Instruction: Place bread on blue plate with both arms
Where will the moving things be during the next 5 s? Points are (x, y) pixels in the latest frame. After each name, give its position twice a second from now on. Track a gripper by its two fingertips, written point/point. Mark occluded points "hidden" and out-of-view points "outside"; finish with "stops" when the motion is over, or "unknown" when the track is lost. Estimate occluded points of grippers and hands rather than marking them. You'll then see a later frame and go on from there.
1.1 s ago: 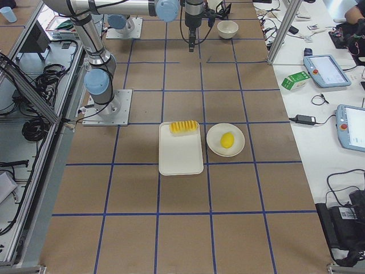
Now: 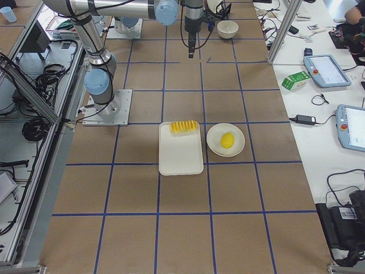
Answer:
yellow ridged bread: (184, 126) (184, 126) (184, 126) (184, 126) (184, 126) (184, 126) (184, 126) (184, 126) (185, 126) (187, 126) (192, 116)
blue plate: hidden hidden hidden (193, 1) (193, 1) (193, 1) (193, 0) (191, 0) (187, 3) (183, 6) (184, 18)
right gripper: (191, 58)/(191, 55) (196, 65)/(196, 61) (204, 75)/(204, 70) (208, 88)/(209, 83) (200, 110)/(201, 106) (192, 127)/(193, 122) (185, 131)/(186, 125) (184, 133)/(184, 127) (185, 131)/(186, 126) (187, 130)/(187, 125) (192, 118)/(193, 114)

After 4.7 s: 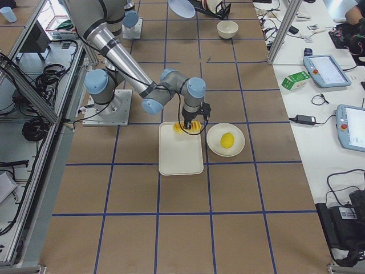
yellow ridged bread: (187, 126) (196, 110) (204, 93) (209, 78) (203, 66) (198, 58) (194, 57) (192, 57) stops
blue plate: (182, 7) (185, 25) (189, 43) (192, 57) stops
right gripper: (187, 129)/(188, 124) (195, 112)/(196, 107) (204, 95)/(204, 90) (208, 79)/(208, 75) (203, 68)/(203, 64) (197, 60)/(197, 56) (193, 58)/(193, 54) (192, 57)/(192, 53) (195, 55)/(195, 51) (199, 56)/(199, 52) (200, 55)/(201, 51)
left gripper: outside outside outside (190, 48)/(190, 45) (189, 44)/(189, 40) (189, 38)/(189, 34) (188, 29)/(188, 26) (187, 24)/(187, 21) outside outside outside

